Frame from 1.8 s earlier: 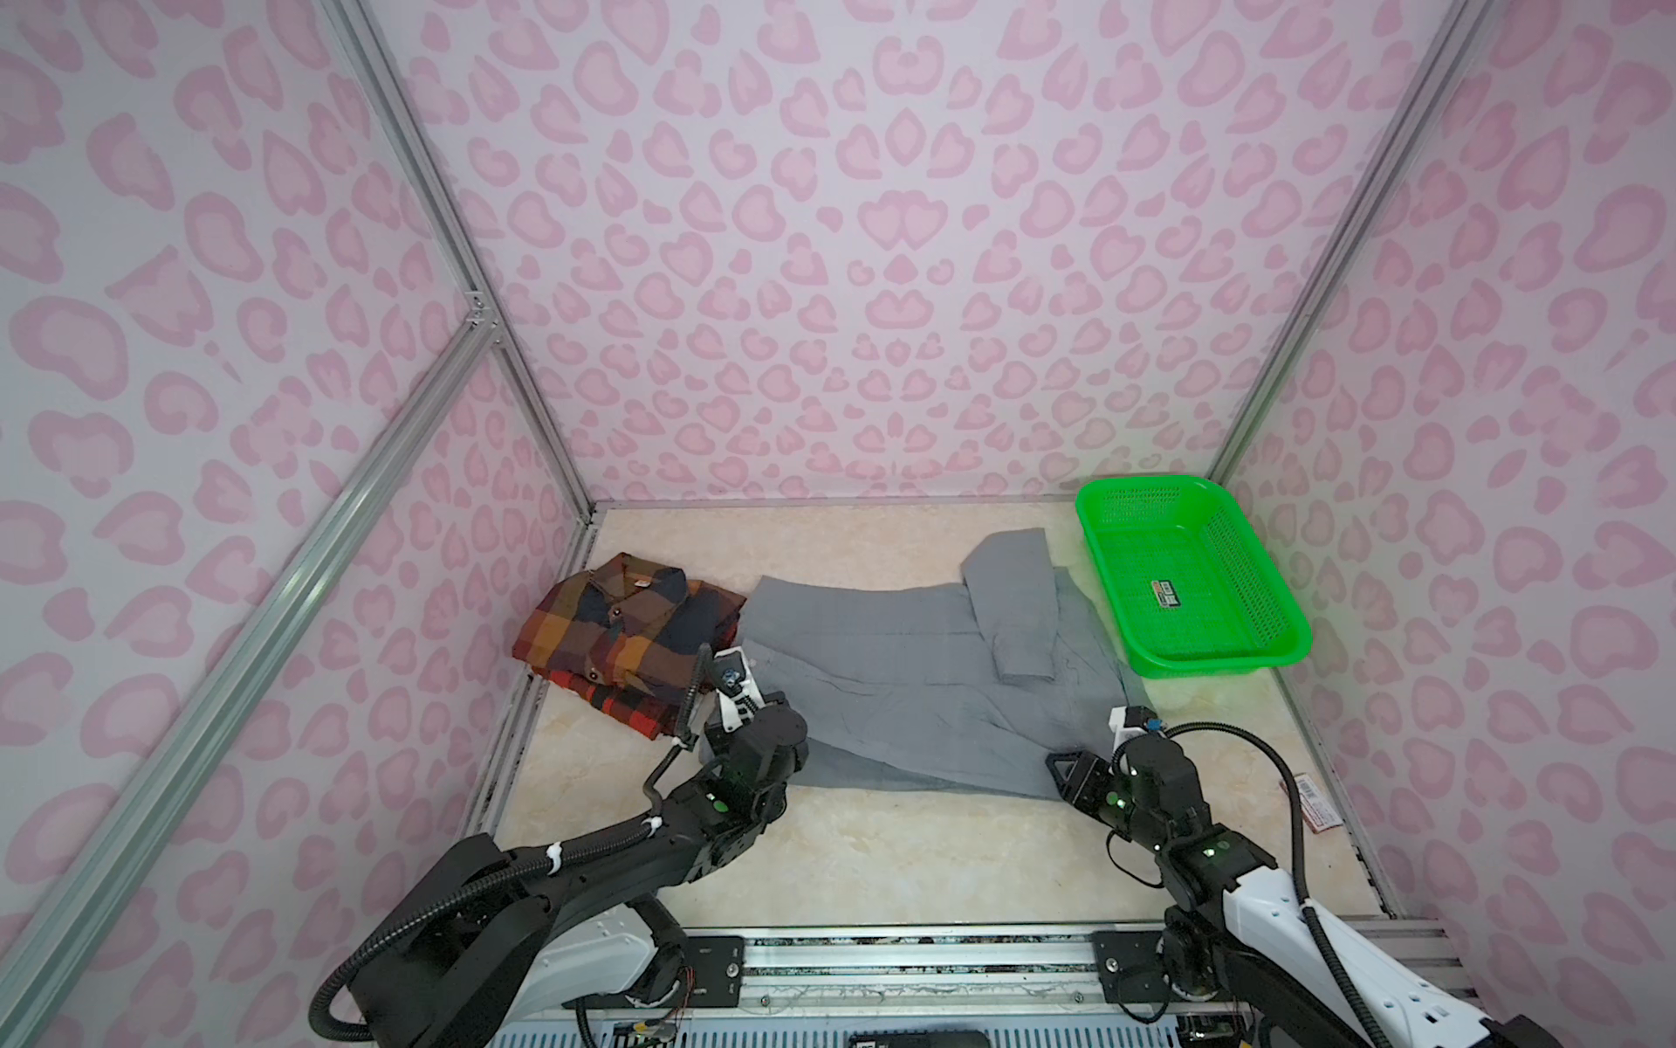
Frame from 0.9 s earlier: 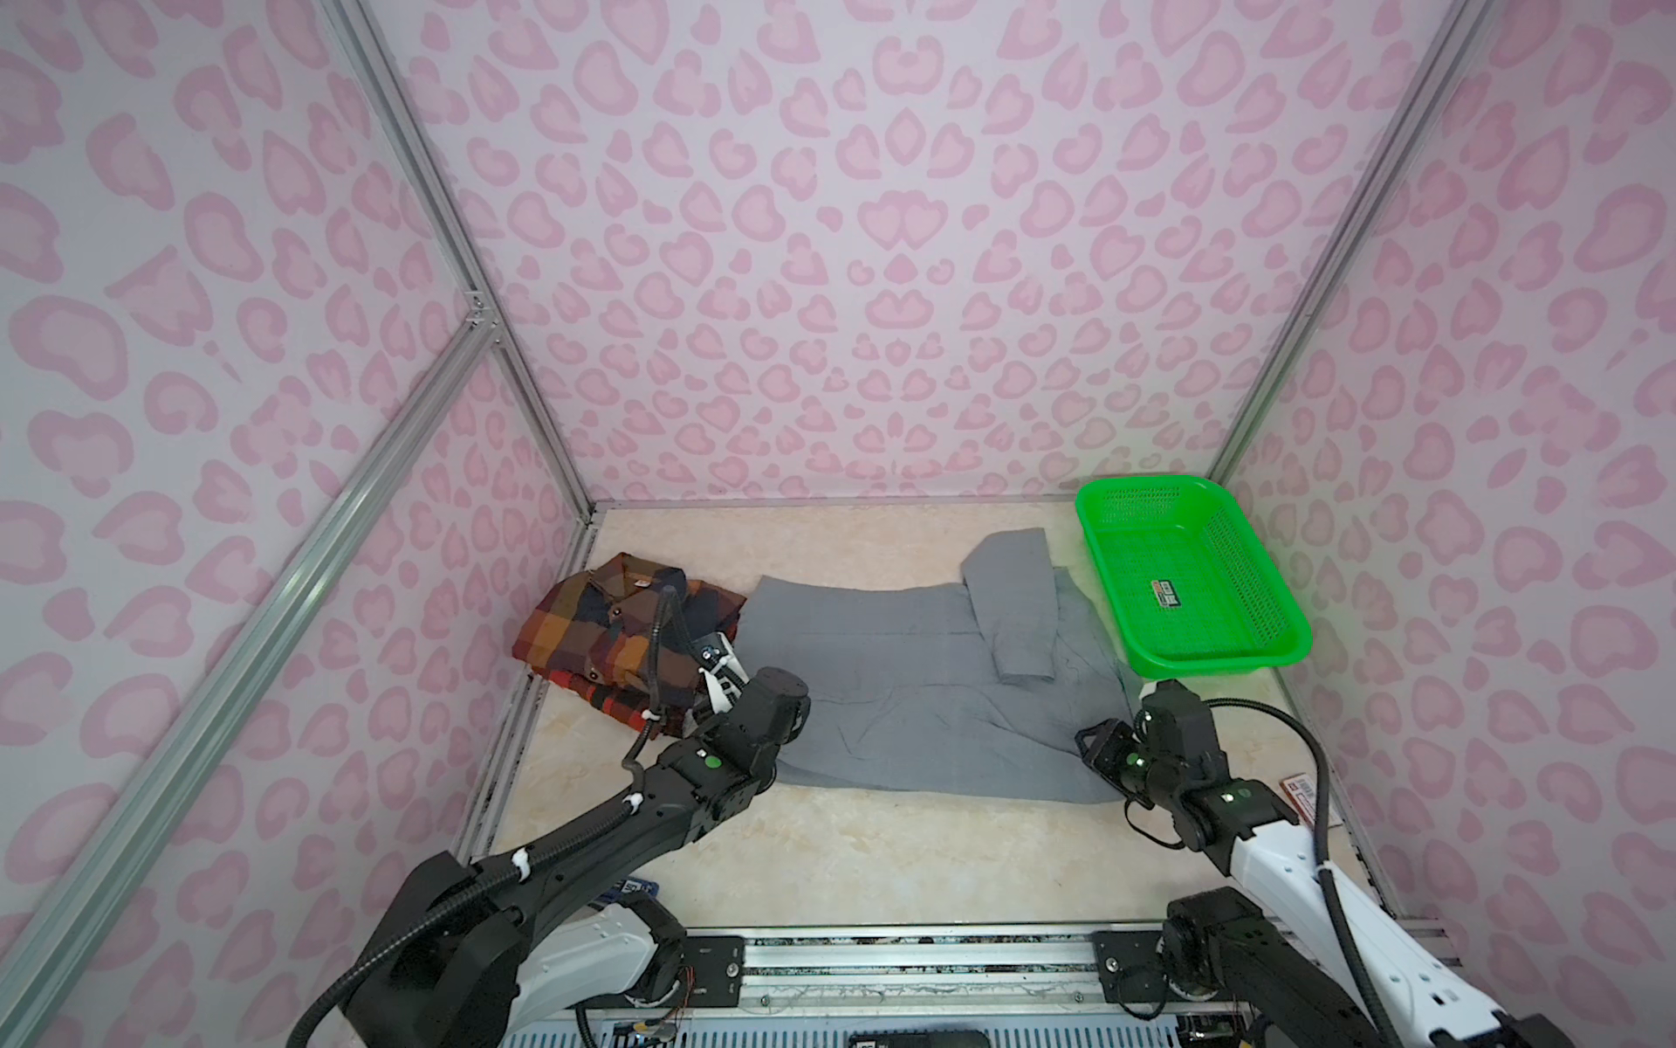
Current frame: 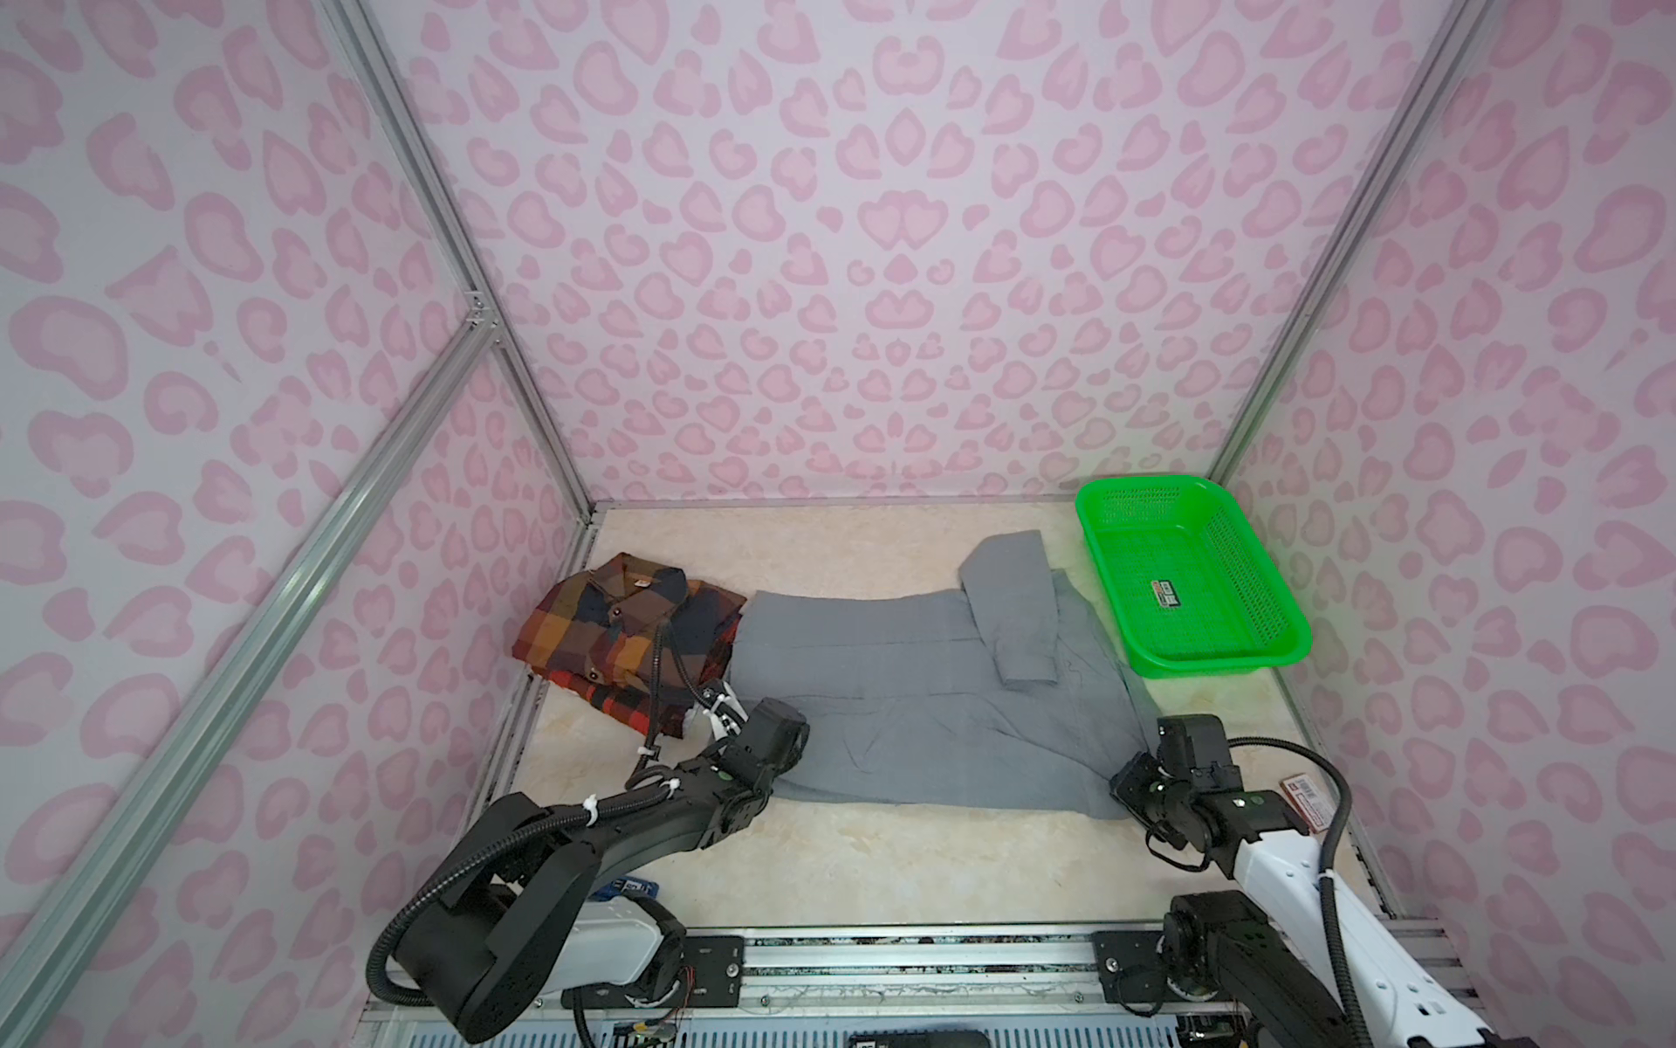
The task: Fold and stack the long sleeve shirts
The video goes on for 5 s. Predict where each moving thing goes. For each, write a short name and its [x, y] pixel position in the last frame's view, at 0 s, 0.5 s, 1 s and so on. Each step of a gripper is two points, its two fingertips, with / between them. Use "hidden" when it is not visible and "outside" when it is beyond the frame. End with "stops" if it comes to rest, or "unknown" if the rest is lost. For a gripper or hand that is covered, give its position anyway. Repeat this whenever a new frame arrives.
robot's left gripper: [741, 757]/[779, 735] [731, 745]/[779, 712] [705, 653]/[760, 625] [714, 631]/[765, 615] [724, 635]/[766, 625] [744, 624]/[751, 622] [745, 609]/[747, 609] [740, 600]/[748, 598] [747, 609]/[765, 605] [708, 610]/[726, 603] [681, 619]/[699, 610]
robot's right gripper: [1114, 781]/[1134, 800] [1104, 740]/[1130, 757] [1013, 661]/[1045, 667] [989, 666]/[1021, 666] [1004, 675]/[1022, 675] [1010, 670]/[1013, 670] [1014, 652]/[1015, 653] [1021, 620]/[1021, 620] [1054, 635]/[1055, 635] stops

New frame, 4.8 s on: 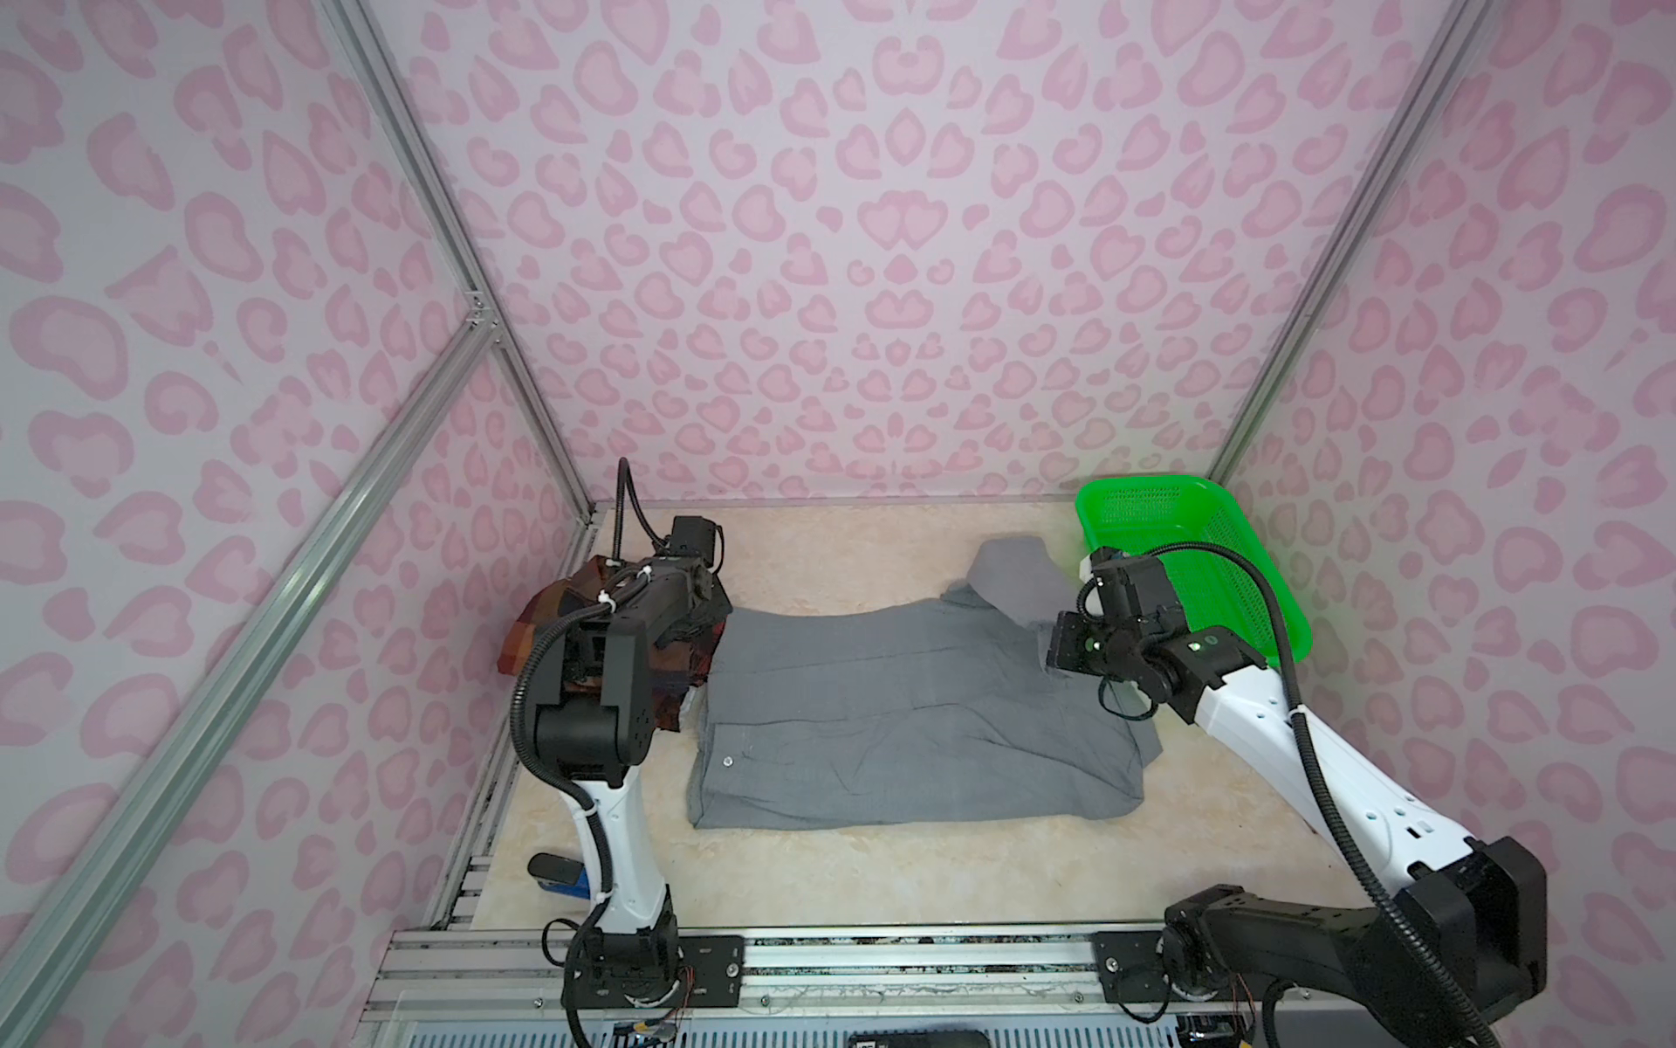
grey long sleeve shirt: [930, 707] [930, 707] [930, 707] [930, 707] [930, 707] [927, 707] [922, 707] [922, 719] [922, 743] stops
robot's left gripper: [689, 622]/[707, 613] [658, 624]/[681, 611] [711, 605]/[744, 589] [722, 626]/[754, 613] [728, 622]/[747, 615] [737, 622]/[738, 621] [729, 604]/[730, 603] [730, 637]/[731, 637] [704, 681]/[705, 680] [682, 702]/[701, 689] [681, 698]/[713, 678]
robot's right gripper: [1056, 637]/[1057, 637] [1055, 640]/[1056, 640] [1052, 641]/[1053, 642] [1049, 640]/[1050, 640] [1054, 632]/[1055, 632] [1061, 623]/[1062, 623] [1096, 595]/[1097, 596] [1147, 670]/[1148, 670] [1186, 723]/[1187, 723] [1196, 750]/[1197, 750] [1190, 764]/[1191, 765]

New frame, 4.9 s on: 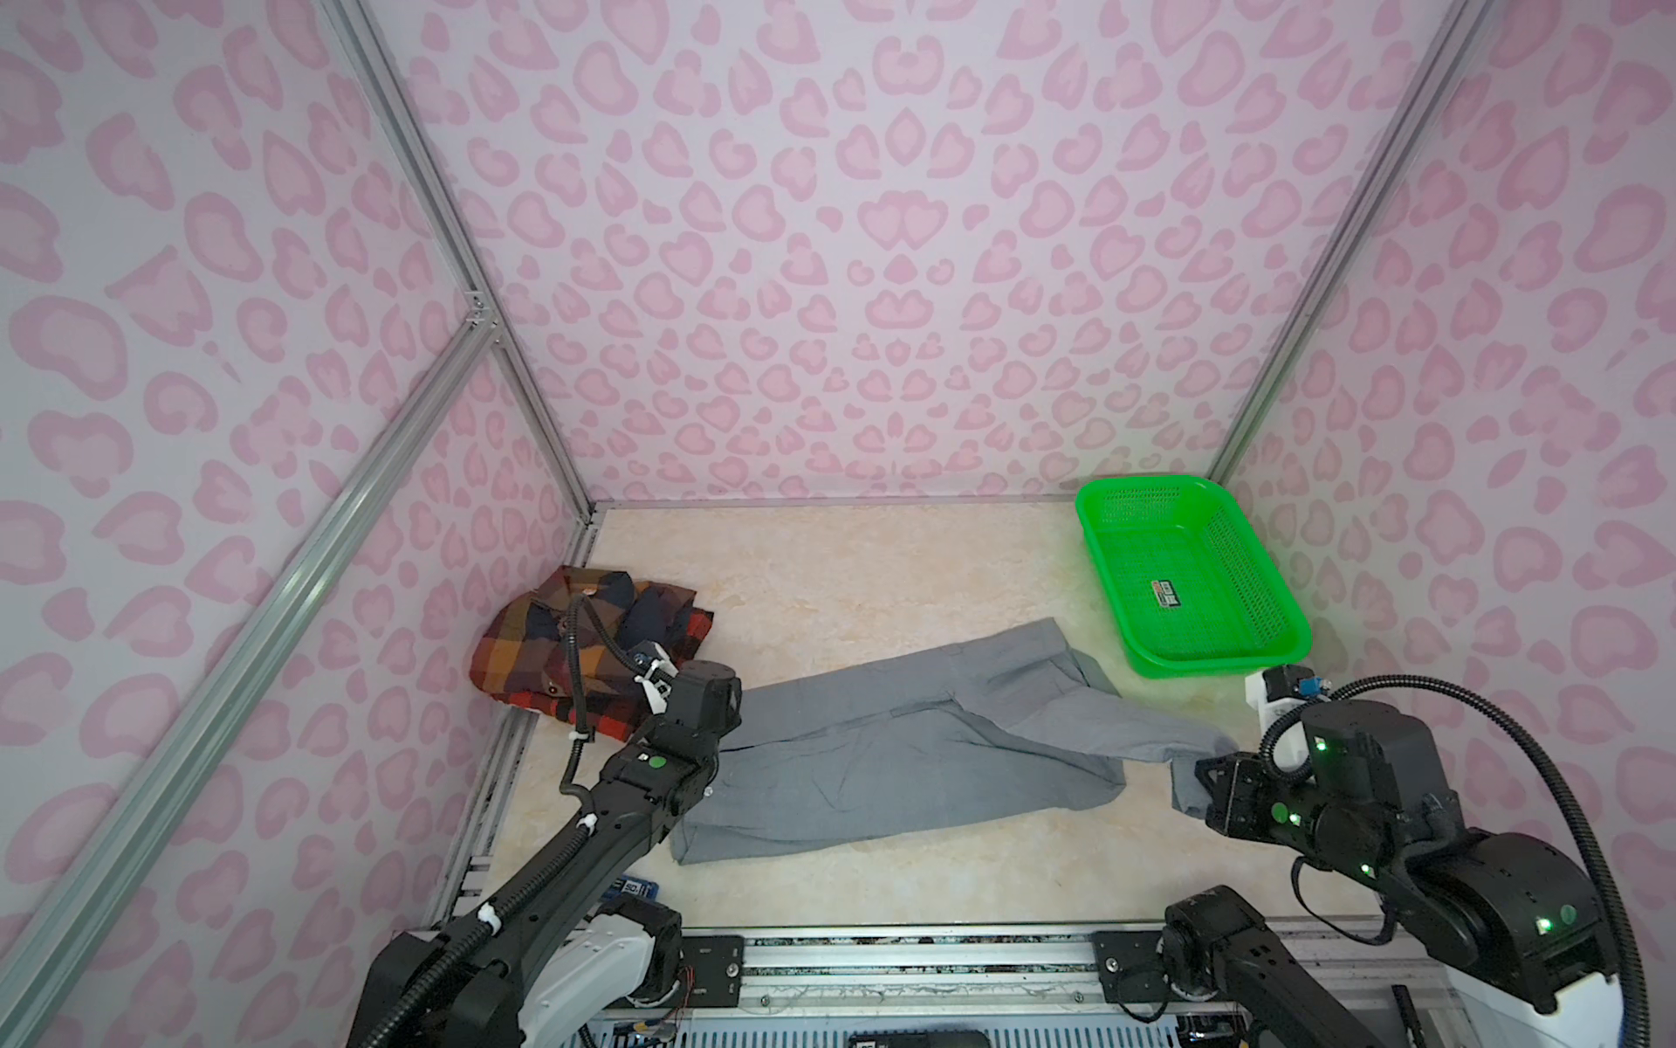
robot's left gripper: [679, 706]/[709, 687] [659, 684]/[702, 652] [602, 693]/[663, 645] [584, 710]/[649, 663] [588, 718]/[654, 672] [592, 720]/[657, 674] [651, 751]/[706, 707] [739, 764]/[807, 752] [793, 736]/[858, 749] [756, 723]/[814, 734] [706, 699]/[764, 695]
robot's right gripper: [1199, 766]/[1200, 766] [1099, 717]/[1100, 717] [928, 699]/[929, 699] [800, 742]/[800, 742] [761, 752]/[762, 751] [731, 769]/[749, 756] [783, 700]/[810, 686] [920, 672]/[948, 668] [996, 660]/[1023, 660] stops

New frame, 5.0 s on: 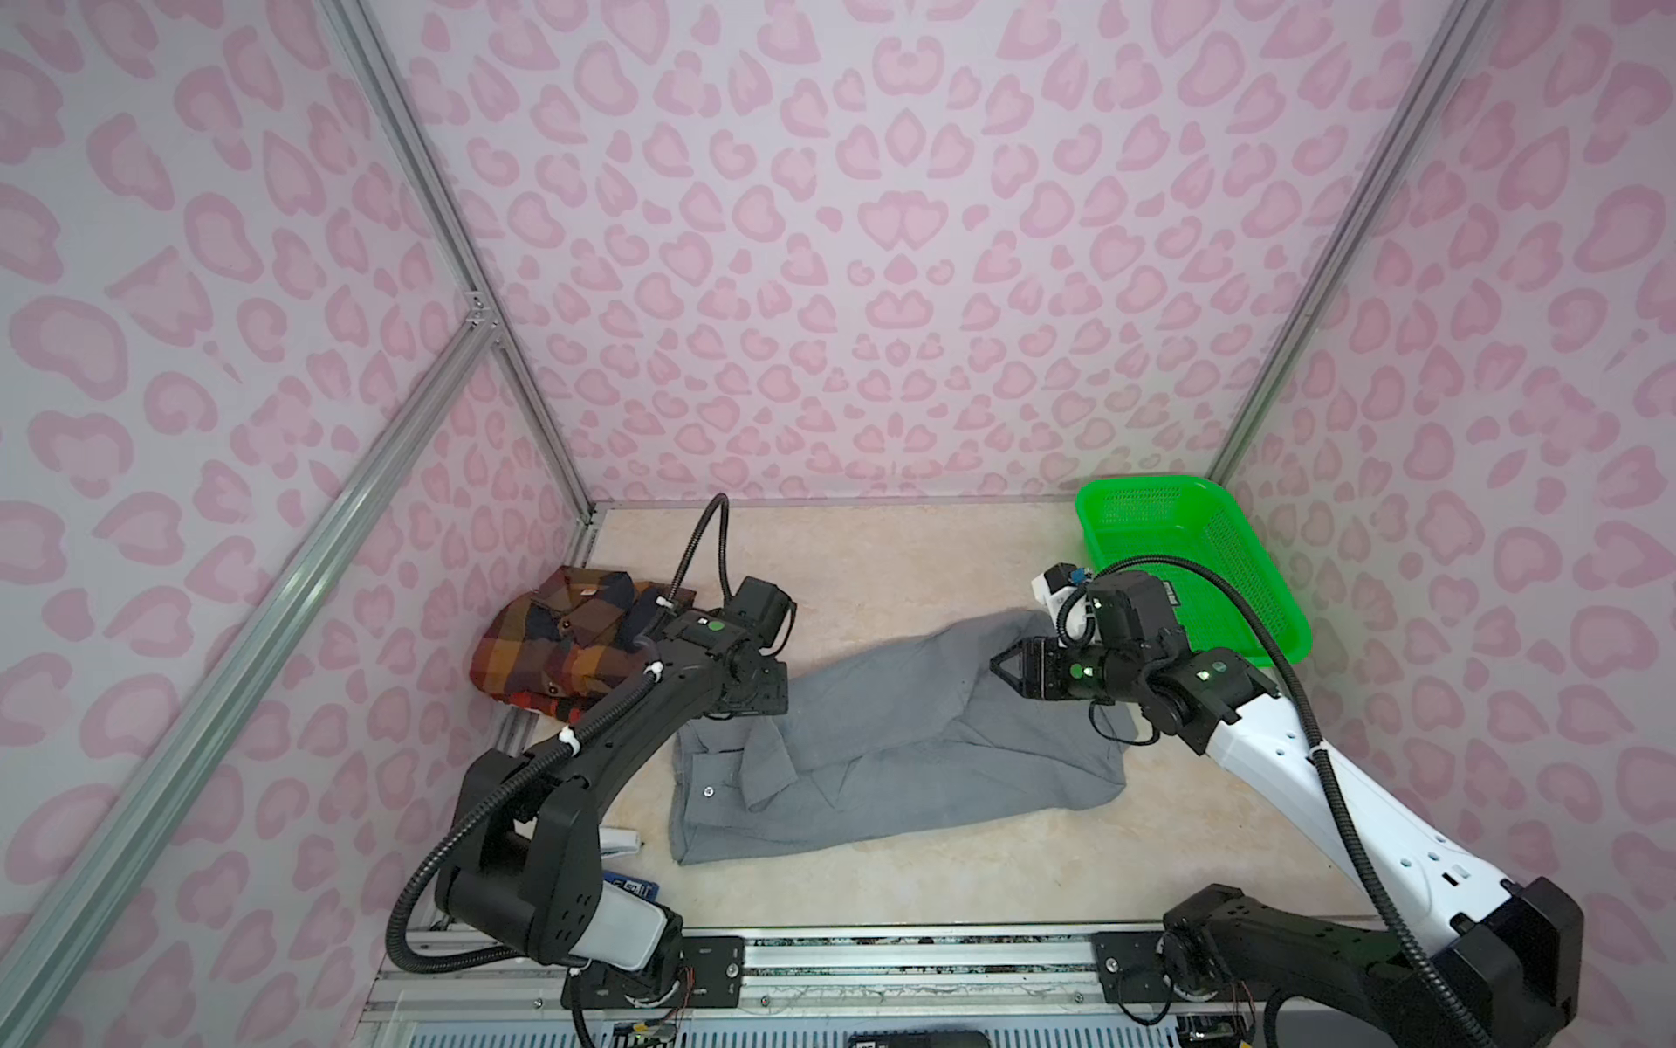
robot's left gripper: [709, 700]/[768, 697] [690, 699]/[743, 676] [651, 707]/[715, 682] [631, 724]/[696, 698] [623, 722]/[689, 695] [632, 722]/[698, 696] [693, 741]/[751, 717] [700, 770]/[755, 740] stops
robot's right gripper: [991, 664]/[1017, 665] [930, 712]/[951, 708] [818, 749]/[835, 742] [794, 755]/[812, 747] [736, 746]/[753, 740] [824, 645]/[842, 646] [1003, 626]/[1026, 636] [973, 618]/[998, 630] [998, 636]/[999, 637] [1021, 690]/[1032, 696] [1054, 647]/[1072, 660]

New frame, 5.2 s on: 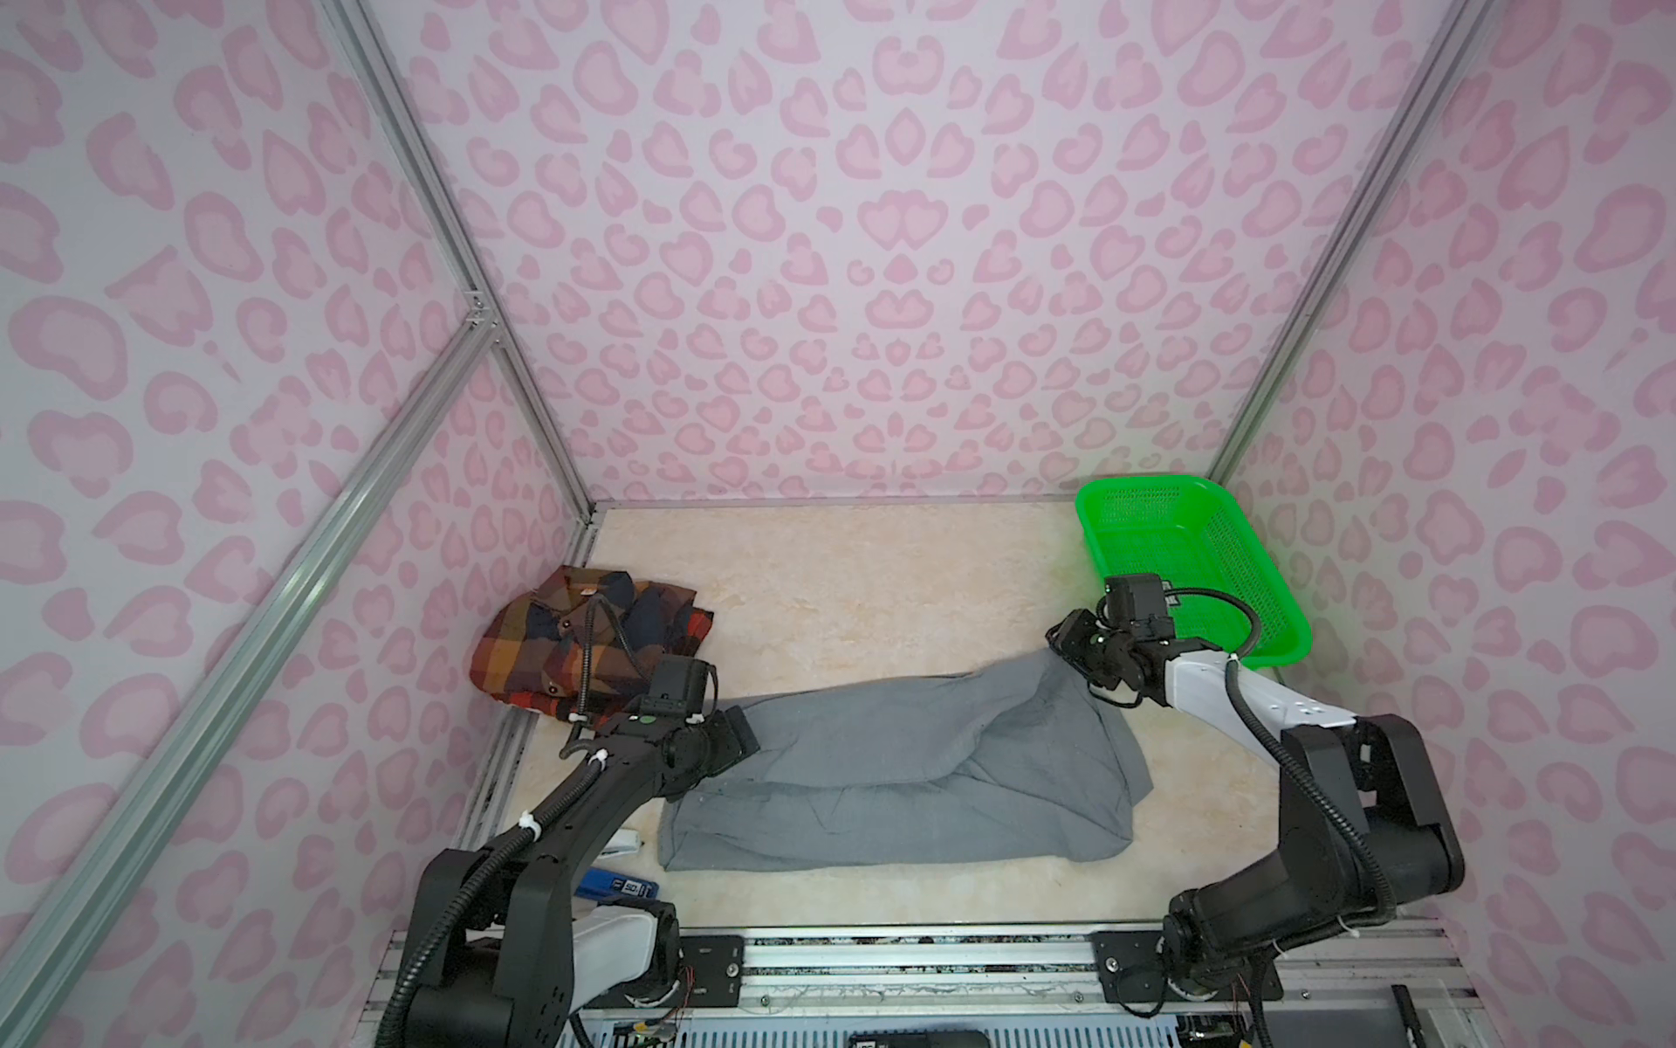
grey long sleeve shirt: [911, 773] [911, 776] [914, 778] [907, 760] [900, 741] [893, 723] [893, 726] [893, 728] [893, 728] [916, 709] [922, 705]
robot's left gripper: [697, 772]/[750, 740] [696, 779]/[749, 747] [696, 779]/[749, 746] [694, 746]/[749, 713] [698, 769]/[753, 736] [721, 783]/[775, 750] [771, 831]/[824, 794] [764, 810]/[823, 768] [740, 814]/[803, 779] [720, 856]/[781, 821] [736, 845]/[795, 810]
robot's right gripper: [1049, 634]/[1071, 652] [1058, 678]/[1061, 681] [1067, 694]/[1082, 707] [1031, 713]/[1054, 723] [1036, 735]/[1059, 746] [984, 643]/[1005, 652] [938, 608]/[958, 614] [933, 607]/[957, 611] [907, 714]/[928, 719] [959, 684]/[980, 692] [916, 672]/[939, 669]

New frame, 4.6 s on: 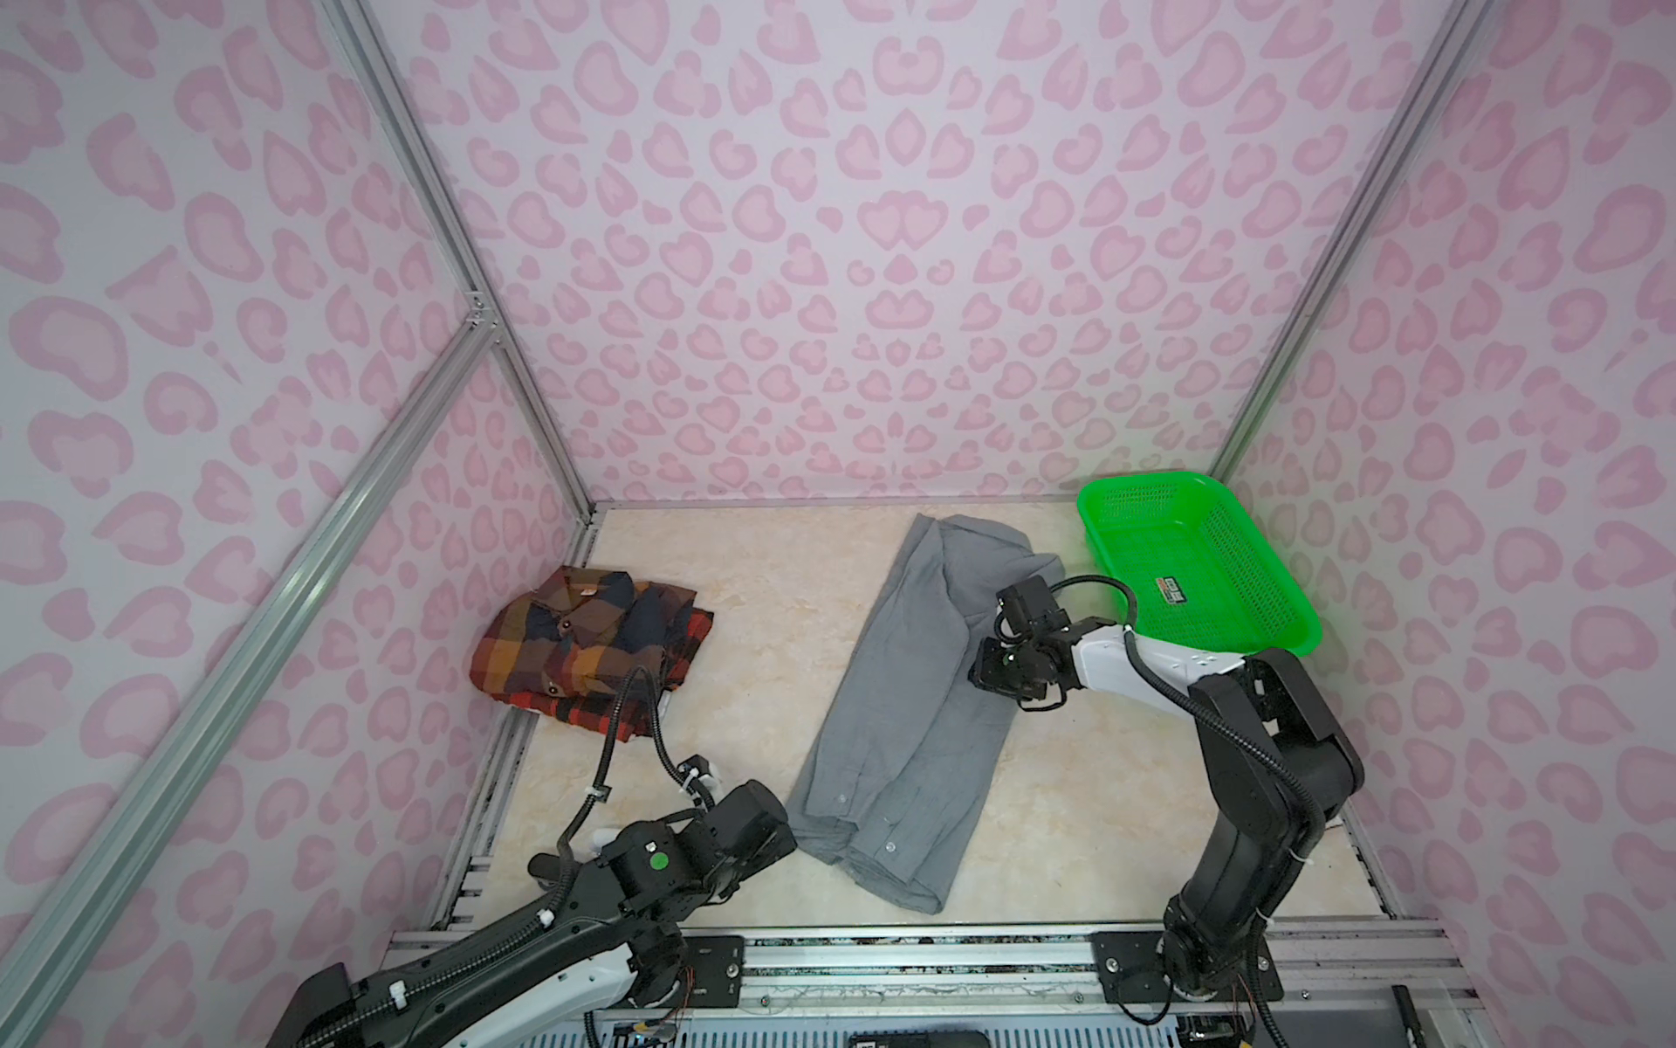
robot's left gripper: [724, 856]/[784, 821] [735, 838]/[794, 803] [715, 832]/[775, 794] [713, 830]/[775, 795] [737, 814]/[801, 785] [787, 821]/[849, 809] [824, 819]/[880, 813] [845, 834]/[892, 830] [852, 847]/[897, 842] [858, 818]/[906, 818] [844, 790]/[895, 790]
robot's right gripper: [969, 676]/[991, 682] [890, 675]/[912, 672] [841, 775]/[860, 771] [939, 835]/[958, 831] [1001, 726]/[1023, 730] [1003, 811]/[1033, 821] [1004, 849]/[1034, 866] [986, 819]/[1011, 837] [992, 772]/[1016, 789] [1043, 728]/[1070, 745] [1022, 582]/[1046, 599]

